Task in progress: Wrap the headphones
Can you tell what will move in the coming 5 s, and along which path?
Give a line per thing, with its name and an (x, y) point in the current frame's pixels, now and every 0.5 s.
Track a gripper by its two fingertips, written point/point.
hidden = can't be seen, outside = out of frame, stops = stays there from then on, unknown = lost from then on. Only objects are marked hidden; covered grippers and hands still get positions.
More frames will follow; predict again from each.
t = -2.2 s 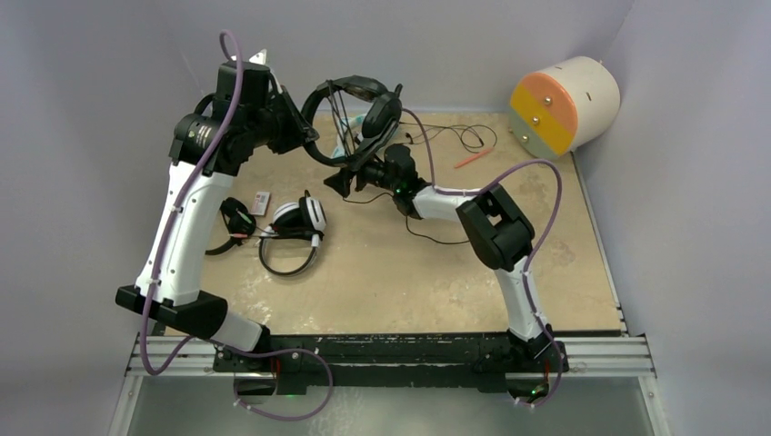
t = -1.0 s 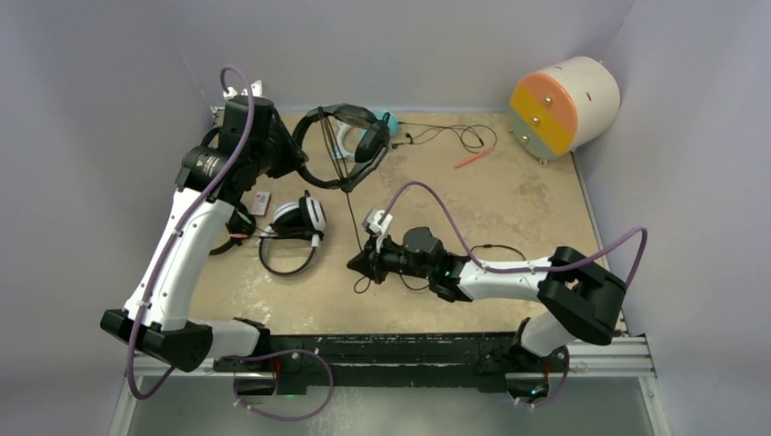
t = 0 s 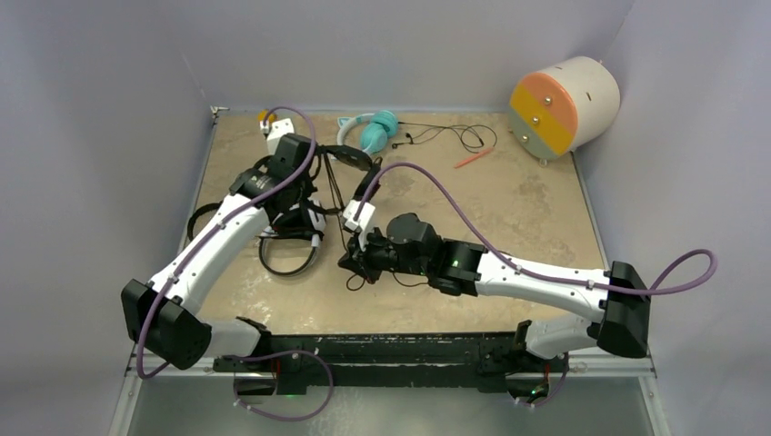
large black headset: (342, 179) (353, 209) (360, 210) (366, 217) (371, 226) (375, 239) (378, 257) (383, 222) (387, 185) (384, 151) (358, 139)
robot's left gripper: (298, 186)/(300, 185) (315, 200)/(317, 200) (316, 195)/(319, 196) (331, 199)/(333, 200) (334, 203)/(337, 204) (343, 211)/(345, 213) (356, 226)/(358, 228) (371, 213)/(373, 214) (370, 184)/(372, 185) (350, 153)/(352, 152) (313, 155)/(315, 154)
robot's right gripper: (338, 264)/(338, 264) (357, 229)/(357, 229) (381, 223)/(381, 223) (388, 221)/(388, 221) (399, 208)/(399, 208) (407, 192)/(408, 190) (409, 196)/(412, 194) (391, 210)/(400, 201) (384, 226)/(386, 224) (358, 284)/(358, 283) (345, 288)/(345, 288)

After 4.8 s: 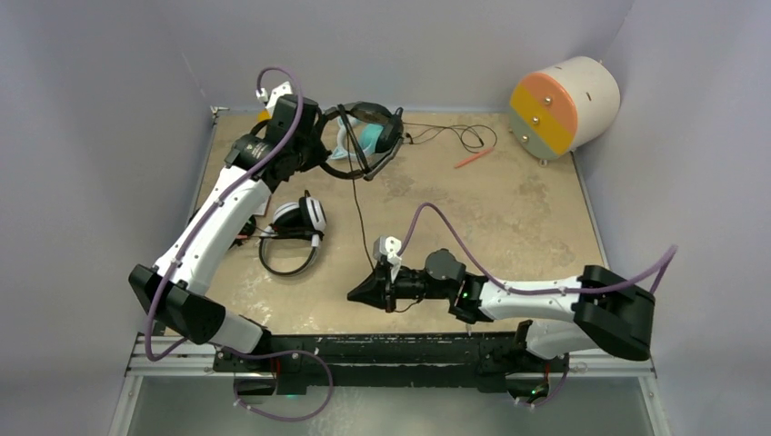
large black headset: (360, 140) (353, 139) (350, 123) (346, 147) (356, 181) (368, 209) (370, 221) (379, 234) (389, 240) (402, 225) (407, 204)
robot's left gripper: (321, 153)/(323, 152) (312, 152)/(314, 151) (313, 133)/(316, 132) (306, 150)/(308, 149) (318, 178)/(320, 178) (324, 192)/(327, 192) (333, 200)/(336, 201) (349, 206)/(351, 208) (364, 218)/(366, 219) (374, 206)/(376, 207) (379, 199)/(381, 199)
robot's right gripper: (346, 297)/(346, 297) (347, 290)/(347, 290) (363, 307)/(363, 307) (358, 286)/(358, 286) (350, 231)/(350, 231) (381, 183)/(381, 183) (419, 162)/(419, 162) (425, 166)/(425, 166) (426, 172)/(426, 172) (409, 207)/(409, 207) (374, 229)/(375, 228)

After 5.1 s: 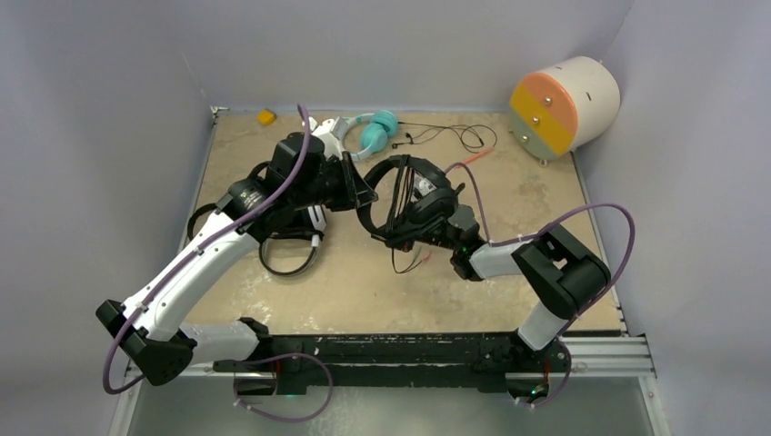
large black headset: (407, 200) (394, 155) (371, 147) (359, 162) (364, 203) (372, 237) (380, 251) (387, 258) (390, 261) (389, 256) (382, 239)
robot's left gripper: (376, 196)/(378, 196) (360, 163)/(362, 162) (329, 154)/(331, 153) (311, 162)/(313, 162) (326, 194)/(328, 195) (345, 214)/(347, 216) (352, 225)/(354, 226) (362, 239)/(364, 240) (365, 238)/(367, 239) (362, 249)/(364, 250) (350, 239)/(352, 239)
robot's right gripper: (371, 234)/(371, 233) (369, 266)/(369, 264) (359, 287)/(359, 287) (355, 273)/(355, 273) (367, 239)/(367, 239) (403, 220)/(403, 220) (414, 228)/(416, 227) (416, 245)/(430, 236) (433, 243)/(452, 236) (432, 231)/(448, 230) (421, 210)/(436, 212)

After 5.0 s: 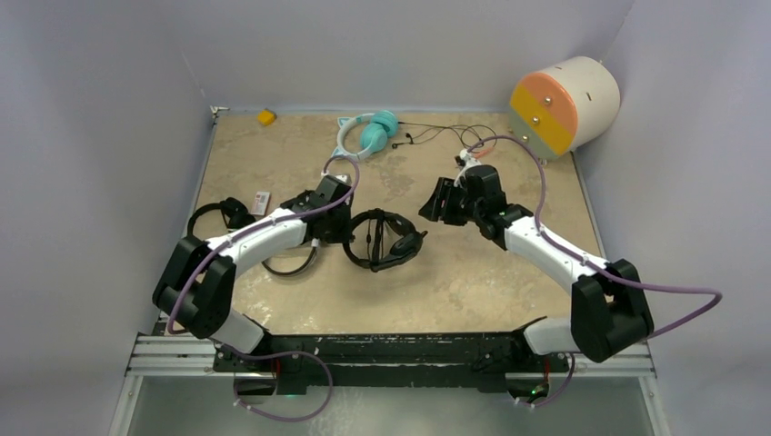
large black headset: (383, 240) (363, 222) (344, 204) (328, 189) stops
teal cat-ear headphones: (367, 135) (367, 135) (367, 135) (367, 135) (367, 135) (367, 135) (367, 135) (361, 122) (413, 113) (405, 219) (394, 254)
white and black headphones: (290, 235) (284, 236) (278, 237) stops
robot's left gripper: (350, 240)/(352, 239) (336, 225)/(338, 224) (306, 209)/(308, 207) (293, 197)/(310, 183) (326, 152)/(348, 147) (328, 139)/(349, 134) (342, 147)/(348, 146) (335, 128)/(337, 128) (375, 105)/(378, 106) (371, 227)/(373, 226) (358, 262)/(378, 254)
robot's right gripper: (421, 211)/(435, 213) (433, 201)/(448, 203) (435, 203)/(451, 204) (436, 203)/(452, 203) (435, 208)/(451, 207) (438, 203)/(454, 201) (437, 203)/(454, 201) (438, 203)/(455, 200) (452, 205)/(469, 202) (456, 230)/(477, 227) (428, 258)/(452, 259)

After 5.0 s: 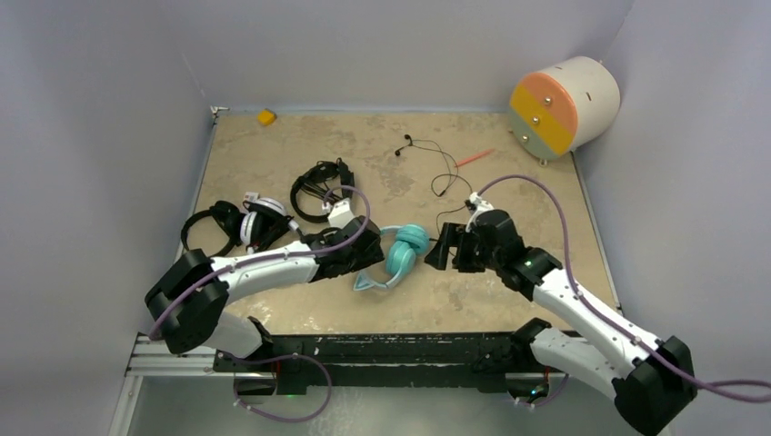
teal cat-ear headphones: (393, 257) (389, 258) (390, 257) (386, 243) (381, 237) (375, 232) (374, 230) (368, 217) (364, 205) (380, 209) (408, 202)
robot's left gripper: (358, 260)/(380, 253) (351, 247)/(374, 246) (363, 252)/(373, 252) (358, 236)/(360, 237) (349, 224)/(352, 225) (339, 220)/(342, 220) (335, 218)/(338, 218) (330, 214)/(333, 214) (312, 190)/(315, 190) (338, 198)/(341, 198) (370, 192)/(373, 192)
robot's right gripper: (426, 259)/(451, 260) (404, 252)/(437, 255) (399, 249)/(430, 252) (398, 242)/(418, 236) (394, 232)/(394, 232) (392, 228)/(392, 228) (407, 240)/(407, 240) (442, 235)/(470, 232) (418, 231)/(444, 218) (407, 227)/(426, 203) (405, 228)/(411, 218)

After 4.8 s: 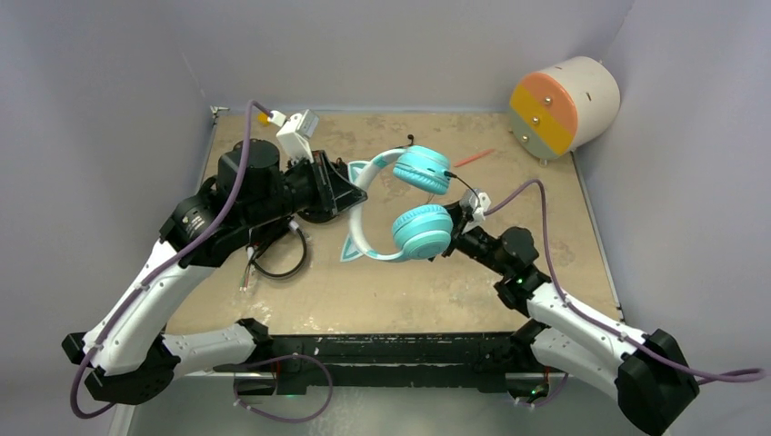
teal cat-ear headphones: (401, 204) (424, 198) (441, 198) (414, 270) (397, 290) (375, 268) (366, 227) (376, 215) (389, 228) (399, 248) (397, 265)
robot's left gripper: (363, 193)/(365, 193) (401, 190)/(402, 190) (423, 192)/(424, 191) (410, 240)/(410, 241) (391, 285)/(392, 288) (341, 241)/(344, 242) (321, 214)/(323, 214) (320, 187)/(322, 186) (343, 189)/(346, 188) (366, 233)/(368, 234) (365, 247)/(366, 249)
robot's right gripper: (405, 231)/(418, 211) (399, 229)/(400, 226) (385, 239)/(385, 239) (398, 235)/(398, 235) (421, 210)/(421, 210) (419, 210)/(419, 210) (415, 234)/(415, 234) (395, 276)/(395, 276) (397, 264)/(397, 264) (410, 242)/(410, 242) (412, 242)/(412, 241)

